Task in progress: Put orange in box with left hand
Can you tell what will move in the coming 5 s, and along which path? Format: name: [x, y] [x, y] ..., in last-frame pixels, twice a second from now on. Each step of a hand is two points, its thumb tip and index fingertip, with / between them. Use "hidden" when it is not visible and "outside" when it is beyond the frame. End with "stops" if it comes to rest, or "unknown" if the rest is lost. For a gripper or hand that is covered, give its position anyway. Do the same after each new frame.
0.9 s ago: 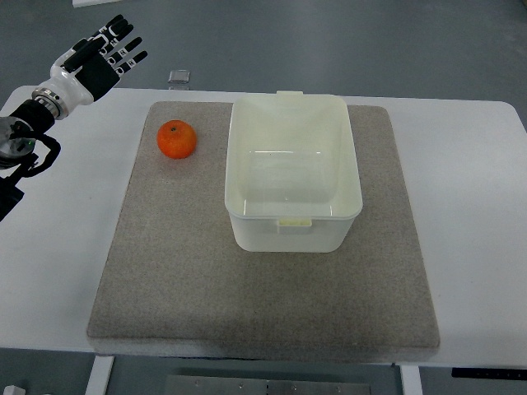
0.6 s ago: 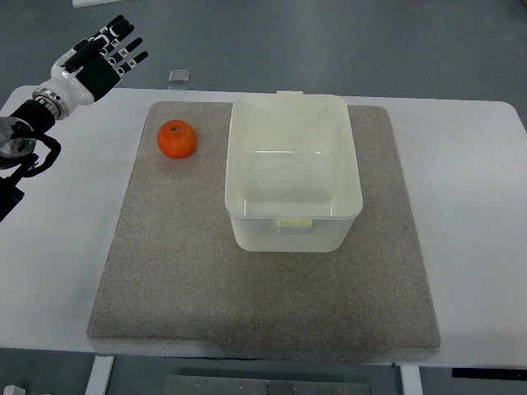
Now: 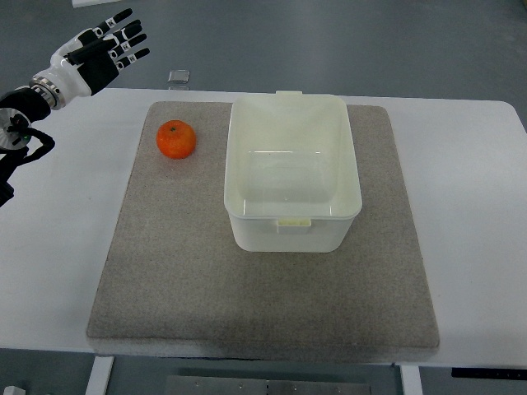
orange: [177, 139] [177, 139] [177, 139] [177, 139] [177, 139] [175, 142] [173, 91] [252, 90] [290, 155] [297, 180] [302, 205]
left robot hand: [114, 43]/[131, 11] [162, 113]/[164, 59] [160, 144]/[176, 90] [166, 156]/[189, 104] [178, 164]/[201, 112] [178, 163]/[194, 132] [176, 116]/[196, 81] [247, 118]/[281, 81] [279, 180]/[318, 153] [273, 177]/[331, 130] [249, 96]/[273, 35]

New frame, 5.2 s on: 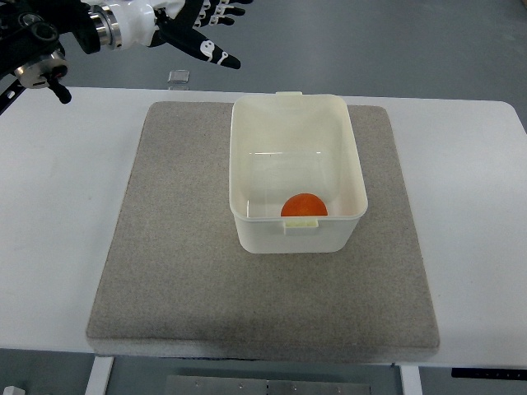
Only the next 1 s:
orange: [304, 215] [310, 188] [314, 188]
left robot hand: [240, 66]/[252, 0] [171, 26]/[164, 0] [107, 44]/[135, 21]

